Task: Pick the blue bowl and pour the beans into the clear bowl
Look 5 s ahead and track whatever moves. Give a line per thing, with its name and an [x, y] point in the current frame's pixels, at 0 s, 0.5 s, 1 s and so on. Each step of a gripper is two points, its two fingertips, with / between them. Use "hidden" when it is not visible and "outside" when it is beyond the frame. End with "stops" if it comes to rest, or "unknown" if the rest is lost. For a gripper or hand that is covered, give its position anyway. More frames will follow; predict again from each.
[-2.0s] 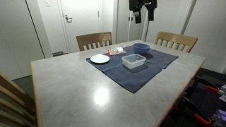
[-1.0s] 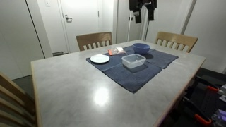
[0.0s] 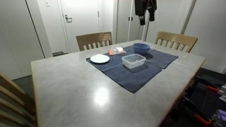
gripper: [151, 21]/[143, 25] [154, 22]/[147, 25] [158, 24]/[153, 27] [166, 25]/[161, 27] [166, 24]/[161, 26] [168, 22]/[163, 25] [166, 24]/[162, 27] [164, 29]/[159, 30] [160, 34]/[154, 34] [157, 39]/[151, 39] [155, 42]/[148, 43]

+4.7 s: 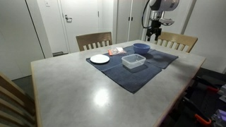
gripper: [156, 40]/[149, 41] [154, 45]/[147, 45] [154, 47]/[147, 48] [153, 48]/[146, 49] [152, 48]/[147, 48] [149, 48]/[148, 48] [148, 48]/[148, 48] [148, 48]/[148, 48] [148, 47]/[148, 47] [147, 46]/[147, 46] [147, 44]/[146, 44]

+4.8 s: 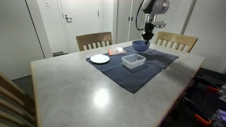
blue bowl: [141, 46] [141, 45] [140, 45] [139, 44] [140, 44] [142, 44] [142, 43] [144, 41] [149, 37] [151, 35] [150, 36]
gripper: [147, 44]/[146, 44] [147, 44]/[146, 44] [147, 43]/[147, 43] [144, 42]/[144, 42] [148, 40]/[147, 40] [149, 39]/[148, 40] [147, 39]/[146, 40] [152, 36]/[151, 36] [159, 30]/[159, 30] [160, 29]/[159, 29] [158, 29]/[157, 30]

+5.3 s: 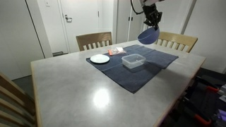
blue bowl: [149, 36] [147, 38] [145, 39] [144, 42] [142, 47] [141, 47] [144, 45] [145, 45] [146, 45] [146, 43] [148, 42]
gripper: [157, 30]/[157, 30] [154, 32]/[153, 32] [153, 32]/[153, 33] [152, 35]/[152, 35] [150, 40]/[150, 40] [149, 41]/[148, 41] [152, 37]/[152, 37] [153, 38]/[152, 39] [152, 39]/[152, 39] [152, 36]/[152, 37] [152, 36]/[152, 37]

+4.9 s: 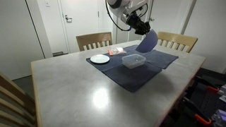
blue bowl: [147, 42] [149, 41] [150, 41] [151, 40] [152, 39] [152, 39] [150, 39] [148, 40] [146, 41] stops
gripper: [152, 36]/[152, 36] [151, 38]/[151, 38] [153, 38]/[152, 38] [154, 36]/[154, 36] [154, 35]/[154, 35] [153, 34]/[153, 34] [150, 34]/[150, 34] [147, 34]/[147, 34] [145, 33]/[145, 34] [144, 34]/[144, 34] [142, 33]/[142, 33]

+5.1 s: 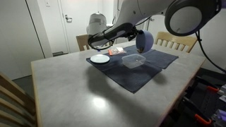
blue bowl: [144, 42] [144, 39] [144, 37] [143, 35] [143, 33] [143, 32] [143, 31] stops
brown beans: [140, 50] [137, 54] [134, 61] stops
gripper: [142, 32]/[142, 33] [141, 29]/[141, 30] [140, 27]/[140, 27] [139, 25]/[139, 25] [138, 22]/[138, 23] [138, 21]/[138, 21] [138, 20]/[138, 21] [137, 20]/[138, 20] [137, 20]/[137, 20] [136, 19]/[136, 20] [135, 19]/[136, 20]

